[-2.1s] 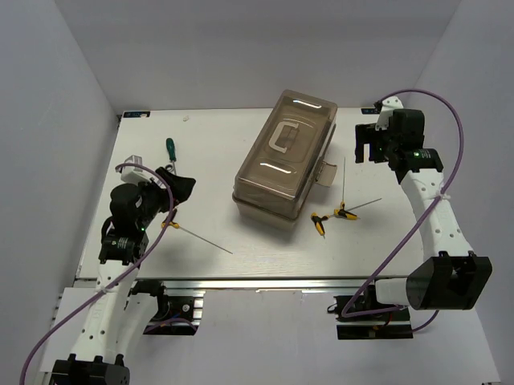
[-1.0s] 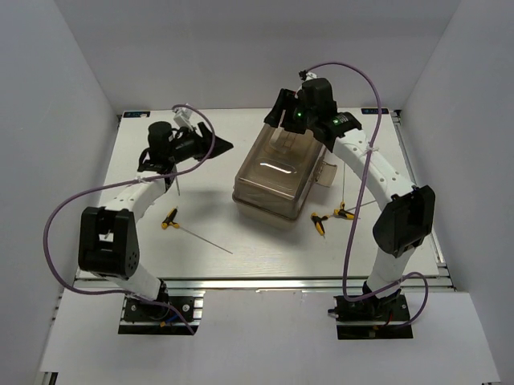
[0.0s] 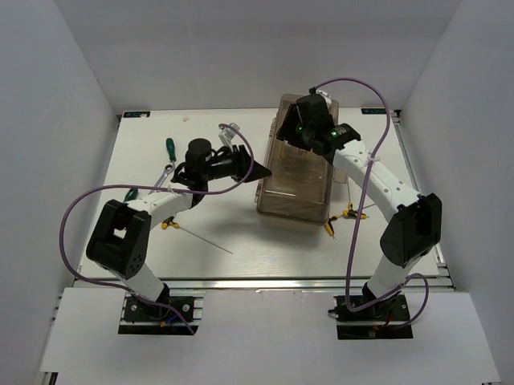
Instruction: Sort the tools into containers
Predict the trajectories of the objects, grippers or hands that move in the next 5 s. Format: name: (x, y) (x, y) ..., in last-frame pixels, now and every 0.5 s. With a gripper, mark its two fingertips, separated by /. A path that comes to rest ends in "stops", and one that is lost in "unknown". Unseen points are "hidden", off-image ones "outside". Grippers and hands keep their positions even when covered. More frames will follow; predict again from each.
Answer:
translucent brown toolbox: (298, 160) (299, 160) (297, 160) (292, 160) (290, 160) (290, 160) (290, 159) (287, 154) (278, 151) (261, 148) (255, 150)
robot's left gripper: (265, 171)/(271, 173) (265, 172)/(272, 174) (257, 130)/(270, 134) (264, 141)/(276, 144) (271, 141)/(282, 144) (285, 141)/(291, 142) (287, 138)/(290, 137) (281, 123)/(283, 123) (259, 111)/(260, 111) (232, 114)/(233, 113) (233, 118)/(234, 117)
robot's right gripper: (278, 134)/(293, 140) (283, 135)/(297, 141) (283, 135)/(289, 139) (278, 135)/(282, 139) (277, 134)/(281, 138) (277, 130)/(284, 136) (354, 104)/(365, 112) (342, 163)/(354, 172) (330, 169)/(340, 178) (334, 146)/(347, 152) (291, 159)/(305, 162)

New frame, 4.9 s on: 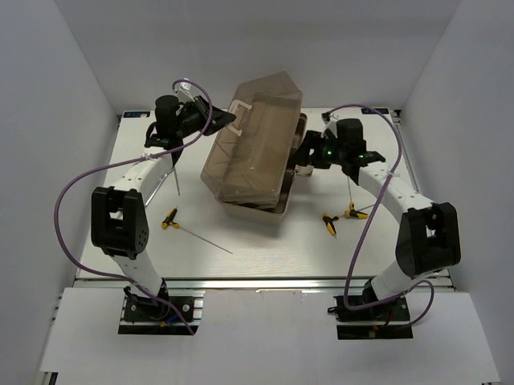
robot's left gripper: (233, 117)/(234, 116) (234, 120)/(234, 119) (234, 120)/(234, 119) (229, 120)/(230, 119) (199, 123)/(199, 121) (201, 135)/(201, 133) (195, 118)/(197, 111) (188, 146)/(192, 139) (167, 159)/(179, 147) (167, 202)/(180, 184) (170, 223)/(180, 201)
robot's right gripper: (291, 159)/(305, 161) (289, 167)/(303, 171) (291, 183)/(303, 186) (283, 191)/(293, 193) (295, 186)/(295, 186) (318, 185)/(319, 186) (321, 183)/(321, 183) (328, 176)/(329, 176) (319, 173)/(327, 178) (314, 183)/(329, 177) (342, 204)/(360, 197)

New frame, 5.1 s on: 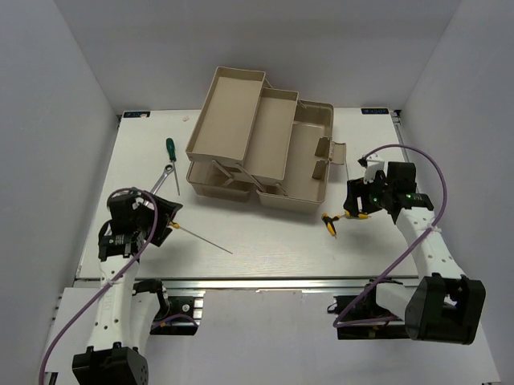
thin yellow T-handle hex key: (354, 197) (354, 197) (354, 197) (361, 194) (377, 170) (326, 155) (295, 174) stops
robot's left gripper: (171, 227)/(180, 206) (174, 239)/(182, 216) (175, 241)/(183, 219) (176, 242)/(183, 220) (175, 246)/(181, 224) (166, 240)/(175, 220) (165, 233)/(172, 219) (169, 220)/(176, 209) (177, 217)/(185, 210) (175, 216)/(177, 214) (179, 222)/(181, 220)
robot's right gripper: (344, 206)/(362, 200) (346, 206)/(360, 204) (347, 204)/(355, 203) (356, 201)/(358, 201) (375, 174)/(377, 174) (317, 159)/(319, 159) (300, 153)/(309, 156) (314, 152)/(324, 153) (321, 161)/(331, 163) (322, 166)/(333, 168) (322, 169)/(341, 166)

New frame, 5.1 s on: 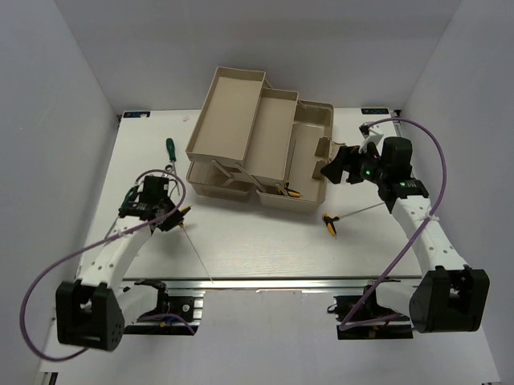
thick yellow T-handle hex key: (346, 217) (346, 217) (346, 217) (346, 217) (346, 217) (346, 217) (346, 217) (347, 218) (351, 221) (351, 202) (322, 141)
long yellow T-handle hex key: (189, 234) (203, 202) (257, 167) (302, 148) (305, 152) (300, 165) stops
robot's left gripper: (179, 222)/(180, 220) (195, 179)/(196, 178) (293, 132)/(295, 132) (312, 125)/(313, 124) (306, 125)/(318, 122) (284, 128)/(301, 128) (198, 193)/(219, 189) (190, 210)/(212, 201) (185, 213)/(206, 202) (182, 214)/(205, 202) (176, 211)/(200, 198)
robot's right gripper: (322, 169)/(341, 166) (339, 178)/(339, 178) (347, 192)/(348, 192) (344, 208)/(346, 207) (334, 216)/(347, 208) (344, 232)/(343, 217) (340, 221)/(335, 207) (333, 227)/(329, 217) (339, 227)/(339, 227) (339, 198)/(339, 198) (316, 123)/(317, 123)

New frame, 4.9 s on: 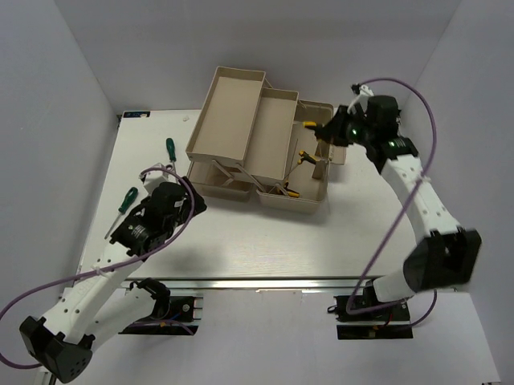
thick yellow T-handle hex key: (324, 143) (311, 133) (300, 159) stops
green flathead screwdriver: (173, 162) (173, 162) (173, 162) (173, 162) (173, 162) (177, 164) (176, 165) (152, 161) (152, 134) (209, 87) (235, 114)
robot's left gripper: (177, 211)/(201, 198) (171, 218)/(194, 203) (158, 209)/(167, 201) (148, 171)/(161, 157) (160, 144)/(175, 136) (171, 152)/(185, 148) (175, 155)/(180, 154) (143, 158)/(148, 156) (138, 120)/(144, 117) (208, 68)/(213, 67) (229, 91)/(241, 89)
robot's right gripper: (318, 133)/(319, 134) (315, 120)/(317, 121) (311, 123)/(324, 126) (323, 167)/(323, 167) (320, 193)/(322, 191) (319, 195)/(321, 193) (320, 193)/(322, 191) (317, 201)/(328, 188) (321, 197)/(321, 197) (321, 197)/(321, 197) (321, 202)/(322, 201)

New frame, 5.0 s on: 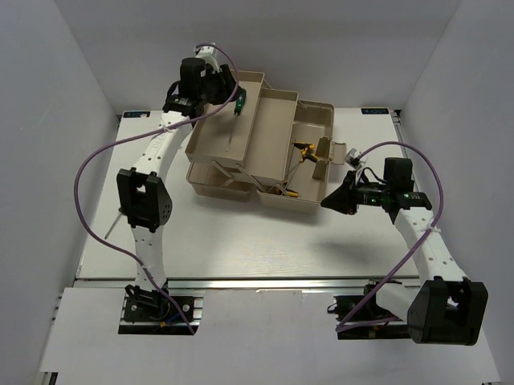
green-handled screwdriver: (123, 210) (123, 210) (123, 210) (123, 210) (123, 210) (123, 210) (125, 208) (127, 207) (124, 188) (134, 165) (185, 100)
robot's left gripper: (229, 91)/(241, 89) (181, 97)/(181, 97) (127, 207)/(143, 196) (121, 204)/(138, 199) (117, 199)/(134, 198) (126, 196)/(134, 196) (126, 193)/(134, 192) (125, 193)/(133, 191) (115, 184)/(124, 180) (128, 152)/(137, 149) (189, 81)/(199, 81)
robot's right gripper: (321, 202)/(322, 201) (319, 202)/(320, 201) (309, 204)/(310, 199) (309, 211)/(311, 204) (309, 211)/(312, 204) (311, 212)/(313, 205) (311, 210)/(313, 203) (311, 210)/(314, 203) (311, 212)/(314, 205) (311, 212)/(314, 204) (312, 208)/(312, 206)

